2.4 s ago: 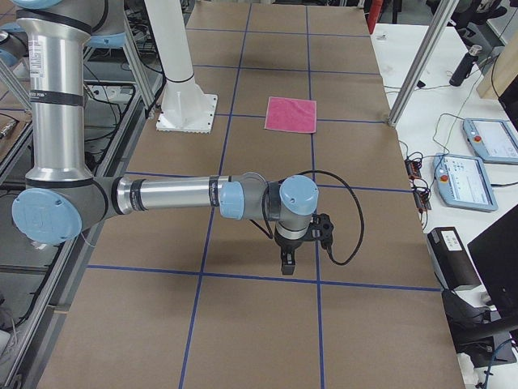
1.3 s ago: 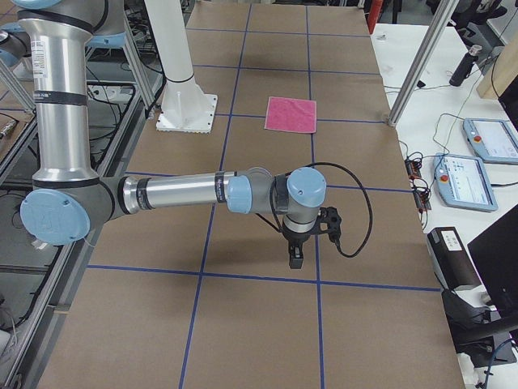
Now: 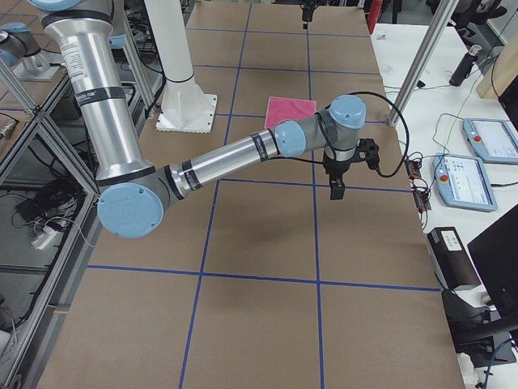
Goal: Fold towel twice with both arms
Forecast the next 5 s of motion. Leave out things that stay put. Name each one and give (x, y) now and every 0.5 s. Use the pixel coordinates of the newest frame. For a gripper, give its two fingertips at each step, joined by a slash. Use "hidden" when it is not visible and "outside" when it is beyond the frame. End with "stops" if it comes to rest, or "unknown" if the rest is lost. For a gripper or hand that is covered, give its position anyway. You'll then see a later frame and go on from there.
robot's left gripper: (300, 46)/(298, 52) (293, 70)/(295, 74) (289, 81)/(292, 85) (280, 88)/(283, 92) (275, 92)/(278, 96) (272, 94)/(274, 99) (272, 96)/(273, 100) stops
robot's right gripper: (321, 154)/(324, 178) (314, 137)/(314, 159) (307, 128)/(305, 149) (306, 126)/(303, 146) (305, 125)/(302, 146) (305, 125)/(302, 146) (305, 125)/(303, 146) (305, 125)/(302, 146) (305, 123)/(302, 144) (298, 117)/(293, 136) (283, 105)/(277, 123)

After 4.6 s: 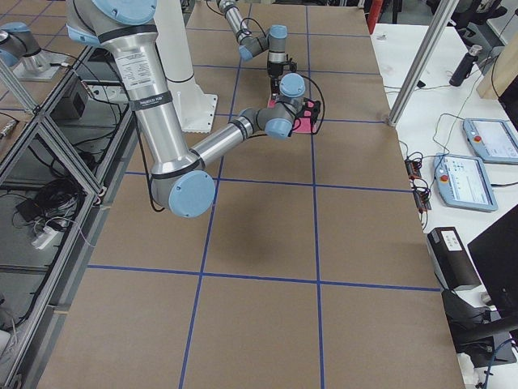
pink and grey towel: (291, 114) (294, 114) (298, 114) (299, 113) stops
robot's left gripper: (273, 99)/(273, 99) (276, 97)/(276, 97) (286, 92)/(286, 92) (289, 92)/(289, 92) (289, 92)/(289, 92) (291, 94)/(291, 94) (295, 97)/(295, 97) stops
robot's right gripper: (295, 113)/(290, 132) (282, 105)/(275, 122) (279, 106)/(273, 123) (276, 107)/(270, 123) (274, 105)/(267, 121) (273, 104)/(265, 120) (273, 104)/(265, 120) (273, 104)/(265, 120) (275, 105)/(266, 120) (291, 114)/(279, 128) (294, 111)/(282, 125)

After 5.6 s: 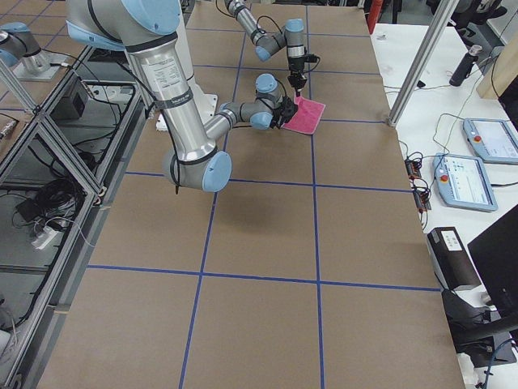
robot's left gripper: (297, 95)/(297, 95) (297, 95)/(297, 95) (297, 95)/(297, 95) (297, 95)/(298, 95) (296, 92)/(296, 92) (292, 87)/(292, 87) (286, 87)/(286, 87) (285, 89)/(285, 89) (291, 92)/(291, 92) (299, 95)/(299, 95) (300, 96)/(300, 96)
robot's right gripper: (288, 111)/(277, 124) (288, 113)/(278, 127) (288, 115)/(282, 124) (285, 119)/(285, 120) (285, 116)/(284, 117) (283, 114)/(283, 114) (280, 111)/(280, 111) (284, 119)/(283, 119) (292, 123)/(292, 123) (296, 124)/(295, 124) (298, 125)/(298, 125)

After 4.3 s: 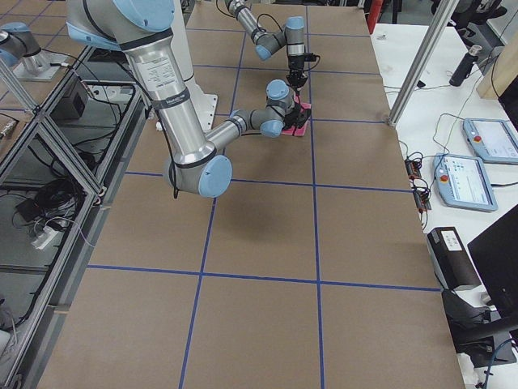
robot's left gripper: (297, 94)/(297, 94) (300, 96)/(300, 96) (300, 96)/(300, 96) (298, 95)/(303, 96) (295, 92)/(307, 94) (303, 86)/(316, 86) (312, 73)/(325, 73) stops
robot's right gripper: (295, 123)/(295, 124) (298, 125)/(297, 125) (298, 125)/(298, 125) (301, 122)/(296, 130) (305, 118)/(295, 133) (305, 117)/(295, 132) (303, 120)/(296, 137) (294, 119)/(288, 135) (287, 118)/(279, 133) (284, 120)/(277, 132) (281, 125)/(281, 126)

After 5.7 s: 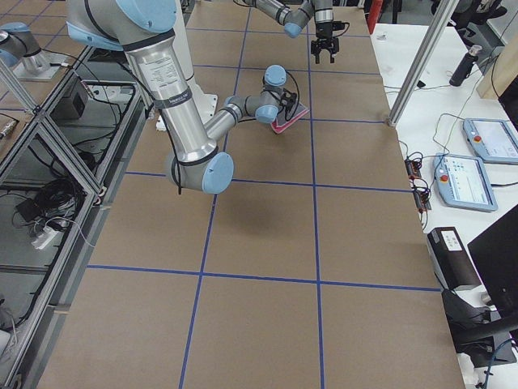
pink and grey towel: (287, 114) (281, 109) (278, 106) stops
robot's left gripper: (317, 63)/(331, 62) (319, 61)/(332, 60) (319, 60)/(333, 59) (320, 59)/(333, 59) (317, 61)/(330, 61) (296, 72)/(307, 72) (271, 84)/(281, 86) (261, 91)/(270, 94) (257, 94)/(265, 97) (256, 96)/(262, 98) (253, 97)/(259, 99)
robot's right gripper: (271, 109)/(271, 110) (260, 96)/(260, 96) (264, 90)/(264, 90) (270, 92)/(267, 103) (287, 92)/(281, 108) (306, 101)/(301, 118) (315, 116)/(311, 135) stops

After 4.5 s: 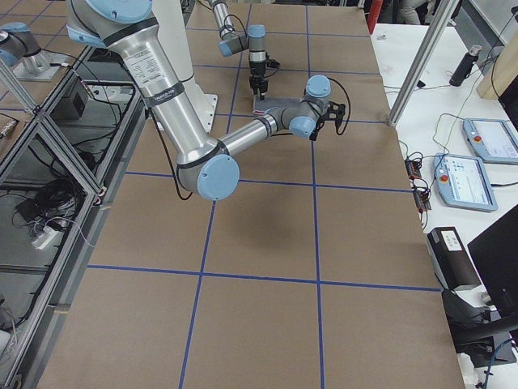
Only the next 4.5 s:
pink and grey towel: (278, 106) (277, 106) (276, 106) (275, 106) (279, 106) (284, 105) (287, 103) (289, 102) stops
robot's left gripper: (256, 96)/(262, 98) (254, 97)/(259, 99) (255, 98)/(256, 98) (254, 97)/(254, 97) (270, 95)/(271, 95) (290, 96)/(290, 96) (293, 95)/(293, 95) (298, 90)/(298, 90) (302, 91)/(302, 91) (304, 94)/(304, 94)

